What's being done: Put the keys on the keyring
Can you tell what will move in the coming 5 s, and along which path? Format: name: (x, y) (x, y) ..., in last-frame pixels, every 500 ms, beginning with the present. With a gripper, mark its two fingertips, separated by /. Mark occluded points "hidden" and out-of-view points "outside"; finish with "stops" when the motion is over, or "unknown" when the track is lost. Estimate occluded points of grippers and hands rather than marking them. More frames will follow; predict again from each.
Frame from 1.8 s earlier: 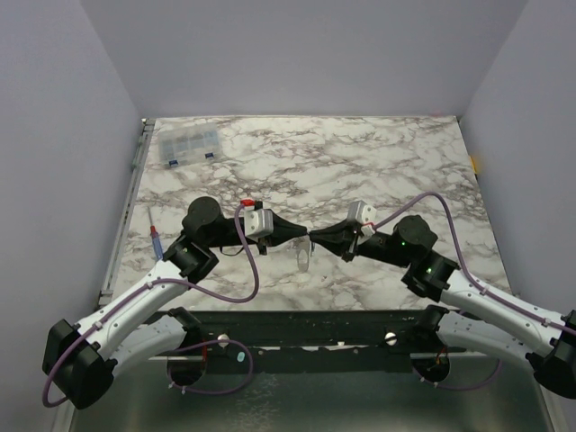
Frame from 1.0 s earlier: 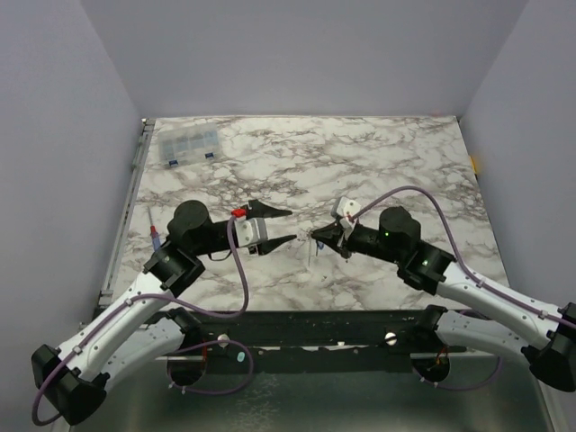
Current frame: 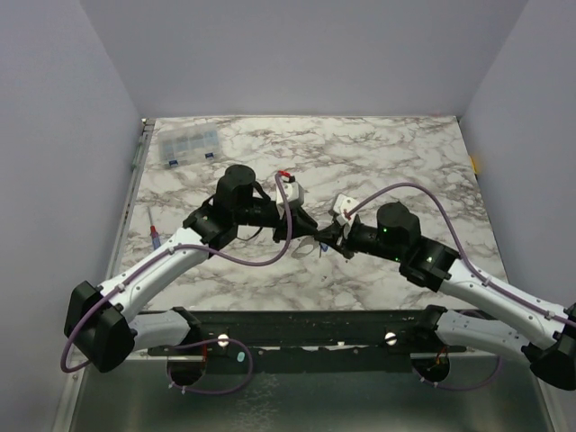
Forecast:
metal keyring plate with rings: (305, 247) (306, 253) (305, 256) (308, 259) (310, 257) (310, 255) stops
robot's left gripper: (318, 226)/(318, 231) (316, 235)/(316, 238) (317, 238)/(317, 242) (319, 245)/(319, 246) (319, 243)/(319, 243) (318, 238)/(318, 238) (316, 235)/(316, 235) stops
robot's right gripper: (315, 235)/(315, 235) (314, 241)/(314, 241) (315, 243)/(315, 243) (316, 248)/(316, 247) (317, 247)/(318, 242) (314, 242)/(316, 235) (317, 241)/(319, 233) (316, 243)/(319, 231) (313, 239)/(316, 230) (315, 235)/(316, 233) (314, 236)/(315, 235)

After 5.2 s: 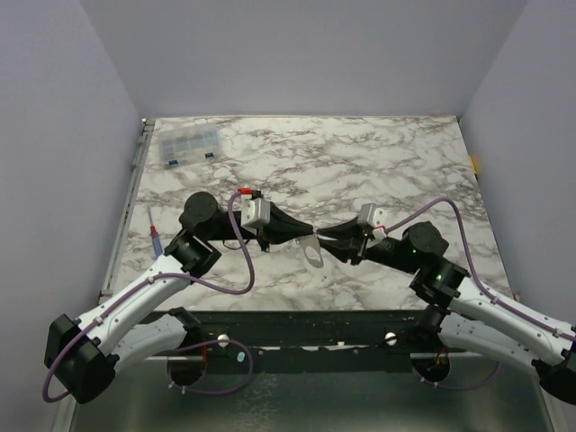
metal keyring plate with rings: (311, 250) (312, 253) (311, 254) (311, 254) (306, 255) (304, 255) (307, 248) (310, 235) (311, 227) (314, 219) (316, 221)
key with blue tag: hidden hidden hidden hidden (315, 247) hidden hidden hidden (327, 227) (330, 227) (332, 231)
robot's left gripper: (313, 229)/(313, 229) (313, 231)/(313, 231) (314, 231)/(314, 231) (314, 231)/(314, 231) (314, 231)/(314, 231) (314, 232)/(314, 232) (314, 221)/(314, 242) (298, 191)/(311, 228) (297, 196)/(311, 217) (313, 218)/(316, 222) (312, 219)/(312, 219)
robot's right gripper: (314, 239)/(317, 230) (319, 238)/(322, 228) (312, 240)/(315, 229) (316, 241)/(319, 229) (312, 239)/(315, 230) (313, 235)/(314, 234) (316, 231)/(316, 230) (316, 220)/(317, 219) (320, 216)/(320, 216) (325, 215)/(325, 214) (325, 218)/(325, 218)

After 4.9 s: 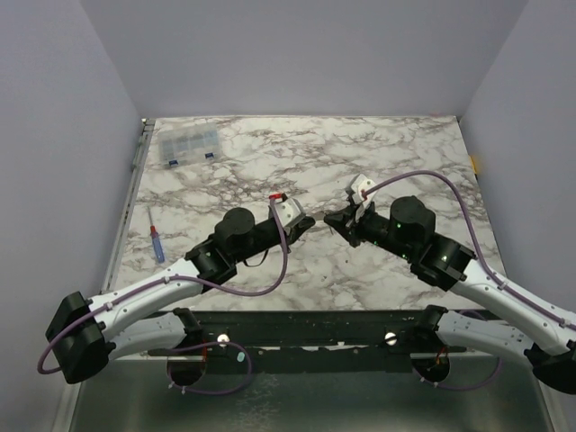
metal keyring plate with rings: (316, 217) (315, 233) (316, 251) (311, 260) (312, 261) (315, 262) (321, 265) (318, 254) (317, 249) (319, 244) (320, 238)
key with blue tag: (331, 229) (331, 238) (328, 251) (331, 260) (333, 261) (335, 262) hidden hidden hidden hidden hidden
robot's left gripper: (314, 219)/(314, 219) (302, 214)/(314, 235) (318, 215)/(320, 227) (325, 240)/(324, 244) (324, 244)/(322, 257) (324, 250)/(323, 255) (325, 254)/(325, 254) (319, 242)/(319, 242) (317, 236)/(317, 236) stops
robot's right gripper: (325, 217)/(326, 217) (324, 225)/(324, 225) (320, 241)/(320, 240) (321, 251)/(321, 251) (323, 254)/(323, 253) (323, 255)/(324, 255) (325, 257)/(325, 256) (323, 246)/(324, 243) (321, 243)/(322, 239) (321, 239)/(321, 238) (321, 234)/(321, 234)

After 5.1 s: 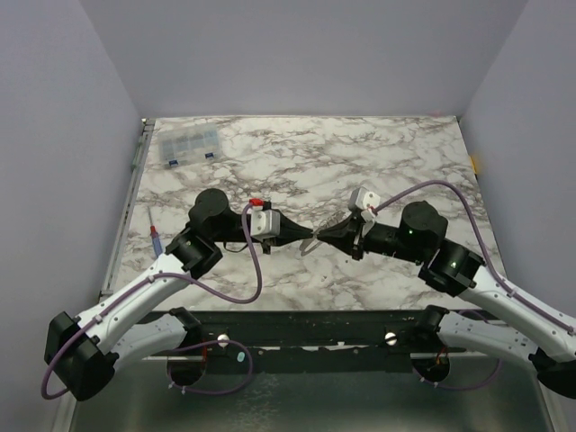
metal keyring plate with rings: (320, 236) (317, 227) (315, 230) (313, 233) (312, 242) (309, 255) (305, 263) (310, 256) (312, 241) (311, 222) (319, 288)
key with blue tag: hidden (321, 242) (323, 244) (325, 246) (323, 248) (319, 249) (318, 251) (319, 246) (321, 236) (320, 226) (321, 279)
robot's left gripper: (314, 234)/(314, 234) (312, 233)/(312, 233) (312, 233)/(312, 233) (313, 236)/(313, 236) (314, 240)/(314, 240) (314, 241)/(314, 241) (314, 241)/(314, 241) (313, 237)/(313, 239) (305, 205)/(309, 229) (314, 202)/(319, 227) (315, 209)/(318, 229)
robot's right gripper: (319, 232)/(319, 232) (315, 230)/(315, 230) (316, 230)/(317, 230) (316, 234)/(317, 231) (312, 237)/(314, 229) (319, 244)/(323, 226) (314, 244)/(315, 234) (314, 239)/(314, 239) (319, 222)/(319, 222) (318, 215)/(318, 215) (318, 231)/(318, 230)

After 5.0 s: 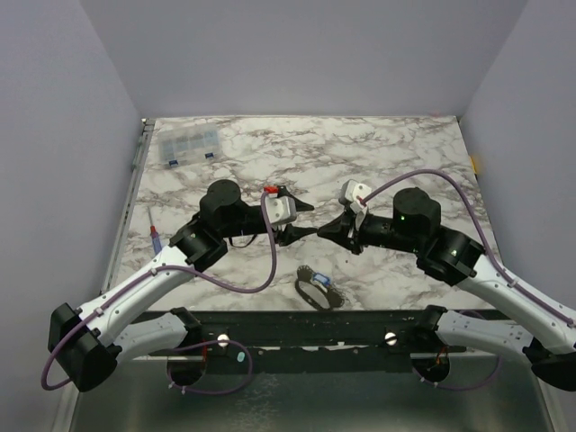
metal keyring plate with rings: (319, 288) (319, 283) (319, 283) (319, 283) (319, 283) hidden hidden (327, 237) (329, 240) (322, 235) (311, 232)
key with blue tag: (321, 279) (319, 248) hidden hidden hidden hidden (315, 211) (314, 210) (316, 206) (318, 200) (317, 195)
robot's left gripper: (315, 209)/(318, 228) (307, 211)/(312, 231) (276, 183)/(291, 200) (261, 176)/(278, 190) (259, 176)/(277, 190) (260, 177)/(277, 192) (270, 176)/(290, 194) (294, 164)/(311, 170) (305, 186)/(318, 187) (319, 201)/(326, 202) (325, 199)/(325, 199)
robot's right gripper: (318, 230)/(318, 230) (321, 237)/(325, 231) (306, 245)/(331, 240) (304, 246)/(319, 247) (312, 252)/(313, 252) (315, 233)/(315, 233) (318, 217)/(318, 217) (318, 217)/(318, 217) (318, 216)/(318, 216) (318, 213)/(318, 213) (320, 209)/(325, 204)

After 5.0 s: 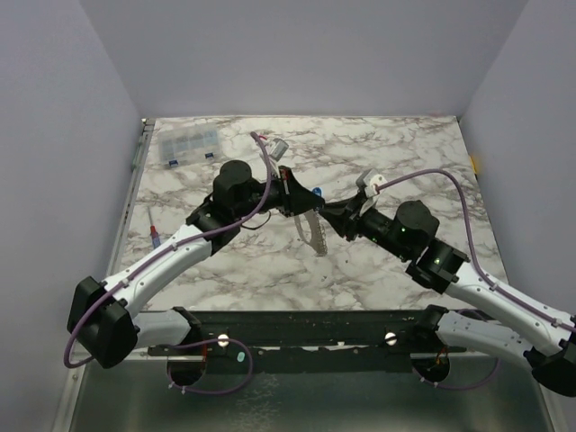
metal keyring plate with rings: (311, 232) (308, 237) (311, 246) (313, 252) (312, 247) (305, 235) (295, 221) (301, 210) (296, 205) hidden (304, 195)
key with blue tag: (317, 195) (318, 200) (319, 205) (315, 209) (300, 212) (298, 199) (298, 184) (290, 180) (285, 177) hidden hidden
robot's left gripper: (325, 199)/(325, 199) (327, 203)/(327, 203) (327, 212)/(327, 212) (327, 213)/(327, 214) (309, 214)/(309, 214) (308, 204)/(308, 204) (307, 183)/(307, 183) (302, 181)/(302, 182) (284, 183)/(284, 183) (327, 190)/(327, 190) (340, 201)/(340, 201)
robot's right gripper: (320, 209)/(325, 203) (319, 216)/(331, 201) (318, 224)/(322, 216) (319, 223)/(319, 223) (328, 218)/(328, 218) (331, 209)/(331, 209) (345, 210)/(353, 206) (359, 208)/(369, 208) (366, 208)/(376, 209) (371, 209)/(381, 210) (375, 209)/(386, 210)

